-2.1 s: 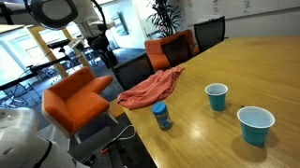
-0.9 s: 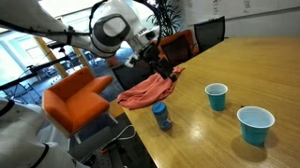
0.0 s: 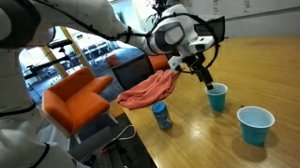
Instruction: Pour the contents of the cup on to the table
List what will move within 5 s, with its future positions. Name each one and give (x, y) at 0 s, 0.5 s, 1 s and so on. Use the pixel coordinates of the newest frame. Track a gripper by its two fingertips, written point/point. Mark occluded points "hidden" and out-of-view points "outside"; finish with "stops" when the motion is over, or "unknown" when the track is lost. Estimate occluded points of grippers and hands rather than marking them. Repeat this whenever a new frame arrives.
small teal plastic cup: (217, 97) (217, 97) (217, 97) (217, 97) (216, 97) (210, 88) (201, 82) (202, 86) (198, 86) (194, 82) (194, 79)
gripper: (211, 89)/(203, 81) (217, 92)/(210, 83) (219, 100)/(213, 90) (217, 105)/(214, 99) (218, 99)/(218, 98) (214, 86)/(214, 85) (198, 76)/(197, 76) (199, 80)/(199, 80) (195, 80)/(195, 80) (189, 76)/(188, 76) (188, 73)/(188, 74)

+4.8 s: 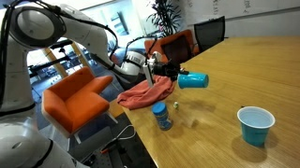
small teal plastic cup: (193, 80) (194, 78) (196, 77) (195, 75) (193, 78) (195, 85) (189, 89) (187, 92) (184, 81) (189, 79) (196, 79)
wrapped candy: (176, 105) hidden hidden hidden hidden (167, 108) stops
wrapped candy: hidden hidden hidden (187, 102) (185, 109) (180, 127) (178, 131) stops
wrapped candy: hidden hidden hidden hidden (180, 92) (177, 118) (176, 124) stops
gripper: (188, 74)/(188, 74) (189, 72)/(189, 72) (189, 70)/(189, 71) (189, 69)/(189, 69) (187, 70)/(187, 71) (192, 77)/(191, 78) (188, 81)/(188, 81) (188, 87)/(188, 87) (187, 80)/(186, 80) (186, 76)/(186, 76) (198, 81)/(198, 81)

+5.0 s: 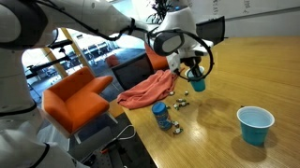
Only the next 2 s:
small teal plastic cup: (196, 79) (202, 84) (208, 89) stops
gripper: (198, 81)/(198, 81) (206, 85)/(206, 85) (208, 89)/(207, 87) (209, 86)/(208, 77) (195, 62)/(193, 52)

